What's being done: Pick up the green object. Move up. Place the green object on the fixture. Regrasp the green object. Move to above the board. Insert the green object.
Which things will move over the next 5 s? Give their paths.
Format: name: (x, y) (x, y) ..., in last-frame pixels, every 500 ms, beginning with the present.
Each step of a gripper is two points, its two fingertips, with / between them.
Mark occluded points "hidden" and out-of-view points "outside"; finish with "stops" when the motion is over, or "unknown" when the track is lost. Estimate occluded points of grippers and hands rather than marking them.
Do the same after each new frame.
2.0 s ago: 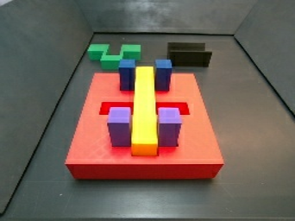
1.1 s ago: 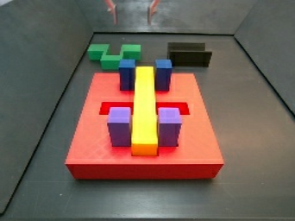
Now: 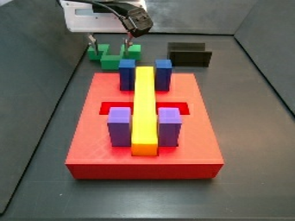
green arch-shaped block: (113, 55) (113, 55) (113, 55) (112, 55) (112, 55) (113, 55) (114, 55) (116, 51) (121, 42) (133, 38) (148, 36)
gripper: (126, 54)/(98, 54) (126, 56)/(98, 56) (126, 60)/(99, 60) (125, 64)/(98, 64) (118, 65)/(105, 64) (119, 65)/(107, 64) (120, 64)/(107, 64) (119, 58)/(106, 58) (122, 48)/(109, 47) (138, 47)/(125, 47) (154, 45)/(141, 46)

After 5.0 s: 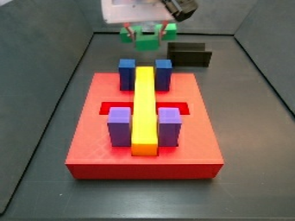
green arch-shaped block: (148, 36) (166, 24) (177, 20) (187, 20) (195, 31) (197, 40) (196, 43) (196, 43) (195, 45) stops
gripper: (154, 45)/(141, 46) (174, 29)/(160, 30) (187, 19)/(171, 19) (198, 19)/(182, 19) (205, 32)/(191, 32) (206, 41)/(192, 41) (205, 44)/(192, 44) (205, 44)/(192, 45) (213, 44)/(183, 45) (218, 26)/(189, 28) (218, 21)/(189, 20)

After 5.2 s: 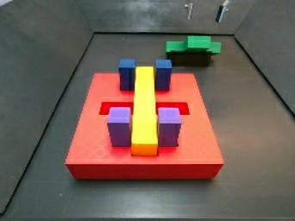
gripper: (218, 21)/(189, 19) (218, 20)/(189, 18) (219, 18)/(188, 13) (225, 23)/(193, 18) (218, 30)/(188, 28) (218, 33)/(187, 33) (215, 37)/(185, 37) (213, 42)/(184, 42) (211, 46)/(182, 46) (209, 47)/(181, 47) (201, 47)/(189, 46)

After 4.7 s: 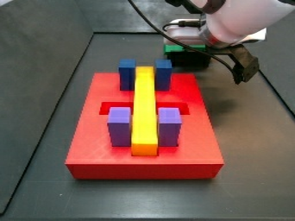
green arch-shaped block: (193, 45) (193, 44) (193, 43) (196, 33) hidden hidden hidden hidden hidden (143, 9) (143, 32)
gripper: (201, 46)/(189, 46) (201, 47)/(189, 46) (202, 47)/(189, 47) (201, 47)/(188, 47) outside outside outside outside outside outside (156, 14)/(127, 14)

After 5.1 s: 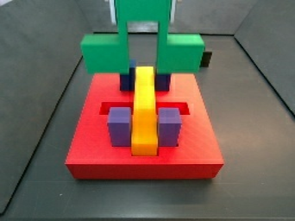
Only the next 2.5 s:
green arch-shaped block: (143, 37) (144, 60) (144, 72) (146, 82) (147, 88) (144, 91)
gripper: (157, 21)/(128, 22) (158, 55)/(132, 55) (157, 61)/(132, 61) (160, 73)/(136, 73) (160, 79)/(137, 79) (154, 80)/(132, 80)

